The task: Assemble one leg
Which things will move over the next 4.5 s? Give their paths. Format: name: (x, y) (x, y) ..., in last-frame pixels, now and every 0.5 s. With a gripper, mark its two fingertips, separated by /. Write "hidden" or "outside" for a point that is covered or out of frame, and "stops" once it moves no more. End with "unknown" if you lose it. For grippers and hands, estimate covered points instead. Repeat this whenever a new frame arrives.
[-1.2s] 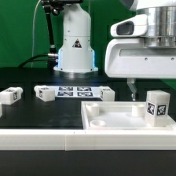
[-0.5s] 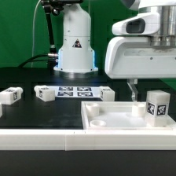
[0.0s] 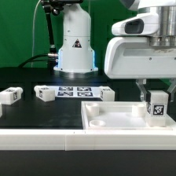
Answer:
white table leg with markers: (157, 109) (156, 109) (156, 109) (157, 109) (156, 109) (156, 109) (156, 109) (156, 109) (152, 109) (145, 109)
white square tabletop: (126, 118) (126, 118) (126, 118) (126, 118) (125, 118) (125, 118) (125, 118) (125, 118) (122, 117) (116, 116)
gripper: (150, 101)/(165, 100) (150, 101)/(166, 101) (153, 100)/(165, 102) (155, 100)/(164, 102) (144, 99)/(172, 104) (139, 101)/(174, 103) (141, 101)/outside (148, 101)/(168, 102) (149, 101)/(165, 102) (138, 101)/(154, 103)

